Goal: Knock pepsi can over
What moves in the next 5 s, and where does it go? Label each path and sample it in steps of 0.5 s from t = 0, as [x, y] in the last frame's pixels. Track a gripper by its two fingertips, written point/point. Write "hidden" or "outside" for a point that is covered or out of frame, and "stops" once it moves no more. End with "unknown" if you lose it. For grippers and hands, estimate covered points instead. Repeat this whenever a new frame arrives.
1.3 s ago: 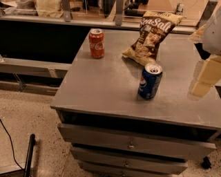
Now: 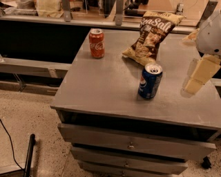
white robot gripper with yellow fingers: [185, 94]/[182, 43] [181, 95]/[180, 44] [171, 94]/[174, 49] [166, 93]/[171, 51] [161, 92]/[167, 54] [157, 92]/[164, 57] [155, 95]/[163, 59] [150, 94]/[160, 59] [146, 89]/[155, 62] [143, 81]/[151, 65] [143, 77]/[150, 63]

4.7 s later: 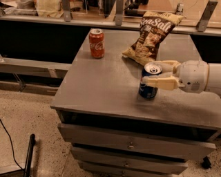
blue Pepsi can: [150, 81] [147, 77] [141, 71] [132, 71] [127, 76] [128, 79] [132, 78] [133, 81] [134, 83] stops
white robot gripper with yellow fingers: [143, 80]/[151, 65] [140, 76]/[146, 60] [131, 70]/[136, 53] [121, 74]/[120, 57] [118, 83]/[115, 65] [120, 89]/[116, 71] [126, 89]/[122, 71] [131, 94]/[125, 67] [136, 99]/[127, 63] [138, 99]/[129, 61] [147, 96]/[133, 58]

